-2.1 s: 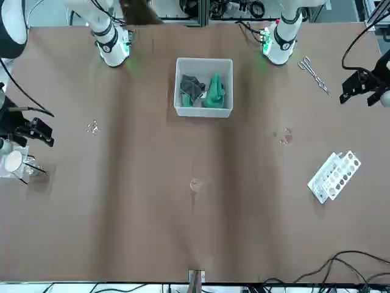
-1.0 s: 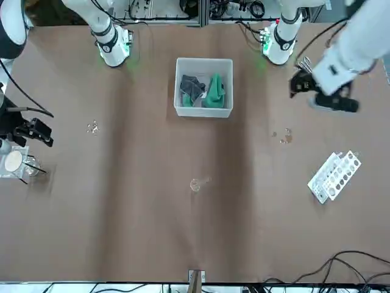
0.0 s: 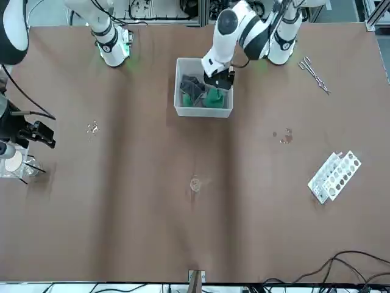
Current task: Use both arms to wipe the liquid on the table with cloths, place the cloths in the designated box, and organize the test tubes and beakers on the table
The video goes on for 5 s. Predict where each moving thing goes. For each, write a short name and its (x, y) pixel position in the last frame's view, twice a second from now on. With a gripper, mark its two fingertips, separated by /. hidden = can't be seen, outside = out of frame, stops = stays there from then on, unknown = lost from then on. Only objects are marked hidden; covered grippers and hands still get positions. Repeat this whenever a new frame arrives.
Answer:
green cloth: (214, 93) (214, 93) (214, 94) (215, 95) (216, 95) (231, 95) (260, 98) (266, 114) (268, 126) (279, 128) (284, 129)
left gripper: (54, 148)/(27, 148) (68, 146)/(42, 146) (108, 143)/(82, 143) (142, 138)/(118, 138) (158, 126)/(137, 126) (175, 107)/(154, 107) (200, 73)/(181, 73) (202, 89)/(184, 88) (200, 96)/(185, 93) (195, 96)/(189, 94) (193, 93)/(189, 92)
right gripper: (210, 89)/(229, 90) (207, 93)/(224, 97) (208, 96)/(219, 99) (212, 98)/(216, 99) (213, 98)/(217, 99) (230, 96)/(233, 98) (262, 98)/(265, 101) (268, 113)/(270, 117) (268, 126)/(270, 130) (278, 127)/(280, 131) (281, 127)/(282, 131)

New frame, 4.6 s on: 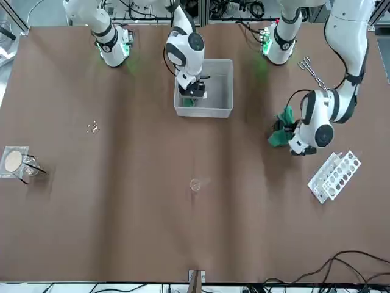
green cloth: (282, 128) (285, 129) (287, 130) (266, 136) (257, 136) (269, 131) (293, 127) (301, 128) (274, 140) (251, 128) (234, 101)
gray and green cloth: (191, 92) (190, 91) (189, 90) (153, 113) (115, 139) (100, 145) (97, 140) (91, 135) (88, 131) (101, 132) (106, 135)
left gripper: (194, 96)/(190, 95) (192, 93)/(188, 92) (191, 90)/(187, 89) (158, 113)/(154, 114) (119, 135)/(117, 138) (103, 140)/(102, 144) (100, 135)/(98, 140) (94, 130)/(92, 135) (91, 127)/(89, 131) (104, 129)/(102, 133) (109, 132)/(107, 136)
right gripper: (281, 127)/(282, 131) (281, 127)/(282, 132) (281, 128)/(283, 132) (259, 134)/(261, 138) (252, 133)/(254, 138) (267, 130)/(269, 134) (292, 125)/(294, 130) (298, 126)/(300, 130) (267, 136)/(270, 140) (247, 122)/(249, 127) (232, 94)/(234, 98)

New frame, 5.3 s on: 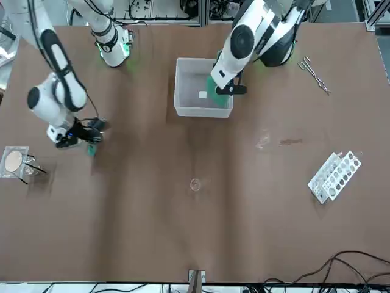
gray and green cloth: (94, 135) (77, 128) (91, 128) (111, 132) (106, 134) (85, 138) (81, 146) (92, 158) (115, 151) (154, 124) (193, 86)
left gripper: (97, 132)/(96, 137) (82, 125)/(80, 129) (94, 125)/(92, 129) (115, 127)/(113, 132) (110, 130)/(108, 134) (89, 134)/(87, 138) (85, 142)/(83, 146) (95, 153)/(94, 157) (118, 145)/(118, 150) (158, 118)/(157, 122) (198, 78)/(195, 81)
right gripper: (219, 80)/(222, 83) (224, 81)/(227, 83) (216, 90)/(233, 96) (217, 120)/(236, 125) (215, 153)/(232, 157) (210, 171)/(225, 175) (208, 177)/(220, 181) (205, 182)/(215, 184) (203, 181)/(211, 184) (204, 180)/(207, 183) (204, 180)/(207, 182)

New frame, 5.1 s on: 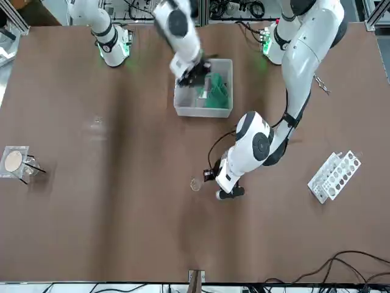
gray and green cloth: (200, 78) (200, 74) (198, 85) (197, 92) stops
clear glass test tube: (200, 183) (200, 183) (200, 181) (203, 171) (224, 163) (264, 168) (300, 165) (334, 160) (360, 156) (356, 158) (353, 159)
left gripper: (205, 70)/(202, 73) (205, 69)/(201, 71) (205, 76)/(195, 77) (194, 92)/(177, 92) (157, 117)/(139, 120) (110, 141)/(90, 151) (121, 153)/(105, 170) (147, 163)/(135, 185) (170, 172)/(162, 197) (177, 172)/(172, 197) (183, 172)/(180, 196)
right gripper: (204, 179)/(207, 182) (204, 179)/(207, 182) (204, 178)/(206, 180) (207, 168)/(210, 171) (228, 160)/(230, 162) (268, 162)/(270, 164) (303, 158)/(306, 161) (338, 153)/(341, 156) (365, 150)/(368, 152) (362, 152)/(364, 154) (359, 150)/(366, 152)

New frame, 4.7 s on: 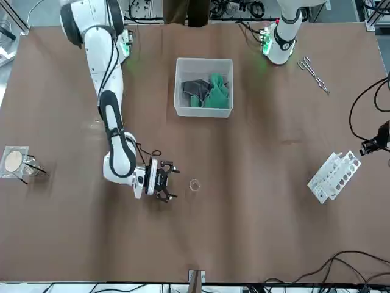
clear glass beaker: (195, 185) (195, 185) (195, 185) (195, 185) (195, 185) (195, 183) (195, 183) (191, 188) (176, 199) (147, 208) (110, 206)
left gripper: (180, 172)/(177, 197) (185, 172)/(182, 196) (190, 172)/(188, 195) (195, 171)/(193, 195) (198, 172)/(196, 195) (201, 175)/(199, 192) (202, 178)/(200, 190) (198, 184)/(196, 195) (184, 196)/(182, 208) (156, 204)/(154, 217) (120, 202)/(118, 216)
right gripper: (360, 153)/(362, 155) (358, 149)/(369, 150) (357, 145)/(375, 144) (354, 139)/(380, 138) (357, 123)/(385, 122) (352, 113)/(380, 113) (344, 112)/(373, 112) stops

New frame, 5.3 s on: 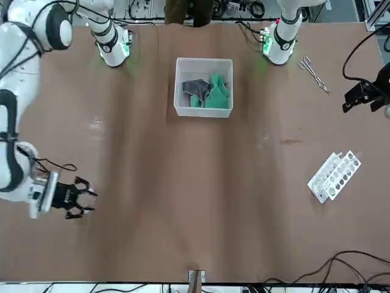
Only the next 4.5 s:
clear glass beaker: (87, 201) (41, 184) (12, 166) (10, 157) (13, 154) (13, 154) stops
left gripper: (97, 195)/(95, 209) (54, 179)/(50, 193) (26, 162)/(20, 176) (22, 153)/(16, 167) (25, 150)/(19, 163) (24, 146)/(16, 163) (22, 142)/(13, 162) (20, 139)/(10, 162) (14, 137)/(6, 160) (8, 136)/(2, 159)

